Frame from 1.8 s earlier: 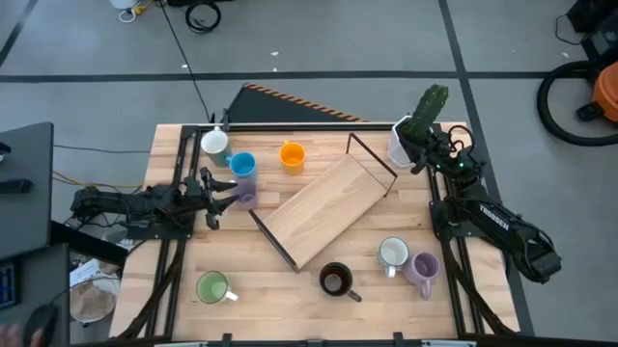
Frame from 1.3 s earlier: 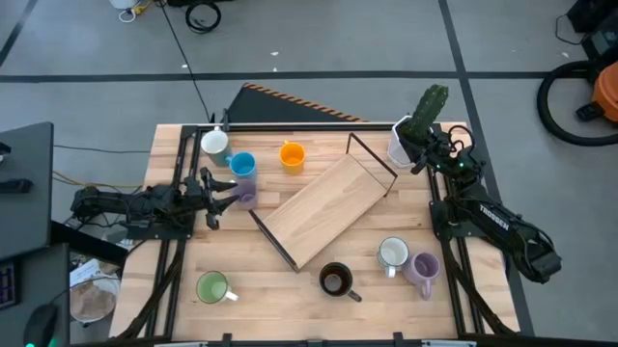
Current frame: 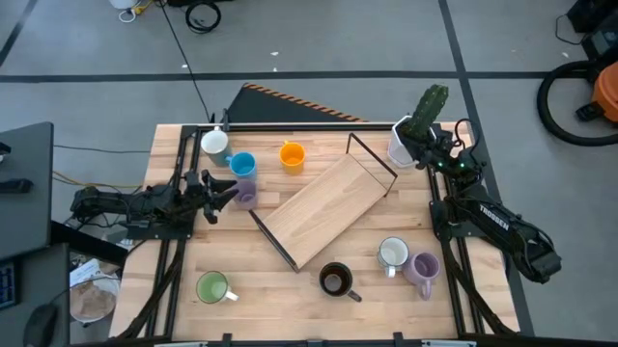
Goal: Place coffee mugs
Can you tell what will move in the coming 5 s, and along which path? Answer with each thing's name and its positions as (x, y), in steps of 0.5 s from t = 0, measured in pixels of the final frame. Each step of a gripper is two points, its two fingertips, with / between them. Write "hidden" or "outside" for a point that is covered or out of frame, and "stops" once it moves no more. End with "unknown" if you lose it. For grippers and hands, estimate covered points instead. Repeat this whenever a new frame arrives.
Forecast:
robot's left gripper: (237, 182)/(239, 190) (236, 183)/(236, 191) (233, 183)/(232, 191) (233, 183)/(232, 191) (228, 174)/(228, 182) (226, 172)/(227, 180) (227, 174)/(227, 182) stops
robot's right gripper: (402, 136)/(403, 133) (399, 144)/(398, 141) (389, 147)/(391, 141) (384, 154)/(387, 147) (369, 172)/(372, 162) (383, 219)/(387, 209) (387, 250)/(393, 241) (382, 267)/(388, 257) (387, 266)/(393, 257) (388, 261)/(389, 258) (387, 239)/(386, 237)

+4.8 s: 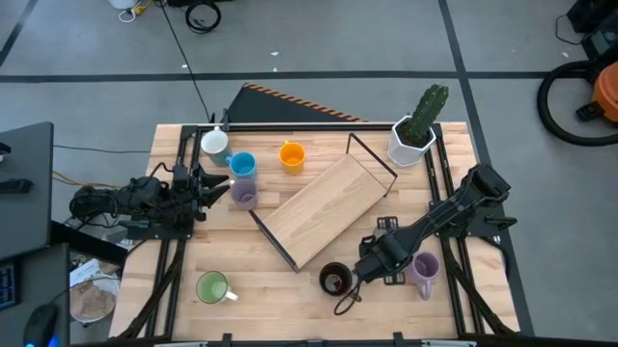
pale blue-gray mug with dark rim: (393, 254) hidden hidden hidden hidden hidden (373, 181) stops
robot's left gripper: (229, 177)/(229, 185) (228, 174)/(229, 182) (228, 174)/(229, 182) (228, 174)/(229, 182) (229, 177)/(229, 186) (230, 176)/(231, 184) (241, 167)/(244, 173) (264, 157)/(266, 162) (274, 146)/(274, 154) (287, 152)/(284, 166) (292, 159)/(289, 168)
robot's right gripper: (388, 250)/(388, 249) (383, 215)/(382, 214) (376, 198)/(375, 196) (376, 199)/(376, 197) (376, 195)/(375, 191) (375, 197)/(374, 189) (370, 191)/(369, 182) (361, 195)/(362, 185) (359, 203)/(360, 194) (360, 209)/(360, 200) (362, 213)/(362, 204)

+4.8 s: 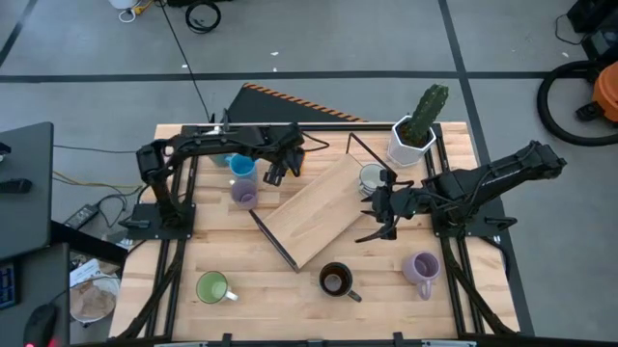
yellow mug: (293, 157) (293, 157) (302, 149) (317, 155) (332, 160) (347, 165) stops
robot's left gripper: (293, 156)/(289, 167) (292, 164)/(291, 165) (304, 158)/(304, 158) (326, 166)/(326, 166) (341, 170)/(341, 171) (343, 172)/(343, 172) (343, 173)/(343, 174) (346, 171)/(346, 179) (333, 159)/(333, 170) (280, 162)/(283, 172) (251, 163)/(256, 170)
robot's right gripper: (361, 211)/(362, 202) (361, 213)/(361, 204) (364, 209)/(365, 200) (369, 208)/(370, 199) (369, 208)/(370, 199) (372, 209)/(373, 200) (373, 211)/(374, 202) (373, 211)/(374, 202) (373, 210)/(374, 200) (374, 219)/(374, 210) (372, 221)/(372, 211)

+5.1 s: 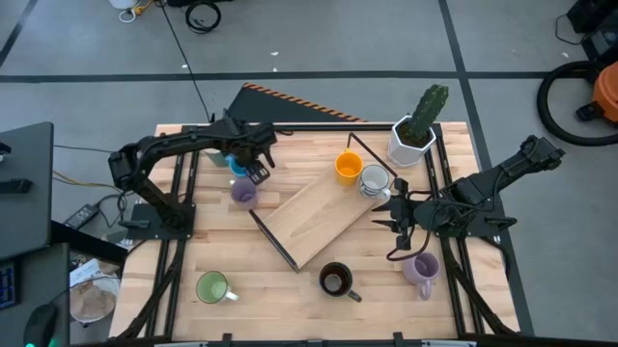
bright blue mug: (242, 167) hidden hidden hidden hidden hidden hidden (324, 179) stops
robot's left gripper: (249, 162)/(255, 170) (251, 166)/(256, 171) (261, 167)/(261, 167) (282, 160)/(282, 160) (315, 191)/(315, 191) (325, 189)/(325, 189) (327, 188)/(327, 190) (320, 182)/(321, 188) (270, 187)/(272, 193) (233, 190)/(236, 195) (231, 203)/(232, 209)

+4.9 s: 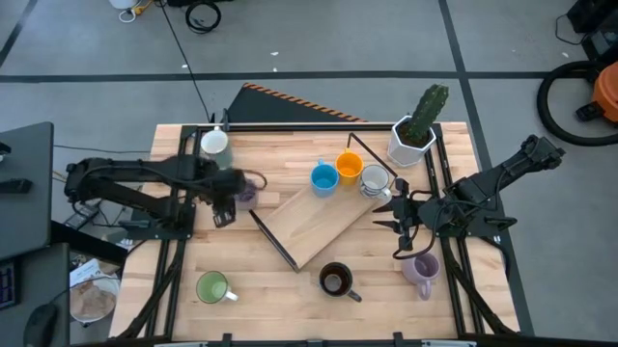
small purple mug: (244, 194) (244, 194) (244, 194) (252, 188) (260, 182) hidden hidden hidden hidden hidden hidden
robot's left gripper: (228, 200)/(230, 205) (240, 202)/(240, 212) (242, 197)/(243, 207) (243, 203)/(243, 204) (250, 195)/(250, 195) (279, 200)/(279, 200) (294, 207)/(294, 207) (297, 208)/(297, 208) (296, 206)/(296, 207) (300, 202)/(298, 208) (294, 195)/(292, 205)

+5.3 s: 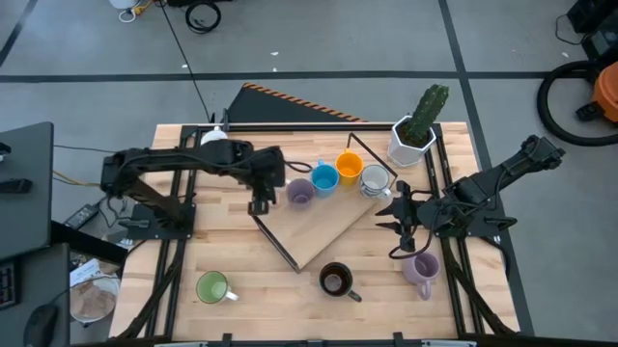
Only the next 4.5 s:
gray-green mug with white interior: (216, 147) (216, 147) (216, 147) (218, 149) (234, 160) (250, 180) (260, 194) (266, 200) (270, 204) (271, 206)
robot's left gripper: (274, 186)/(274, 195) (237, 156)/(241, 162) (221, 146)/(228, 154) (226, 157)/(228, 159) (242, 167)/(242, 168) (261, 195)/(261, 195) (273, 213)/(273, 214) (278, 221)/(279, 222) (280, 223)/(281, 225) (281, 224)/(284, 229)

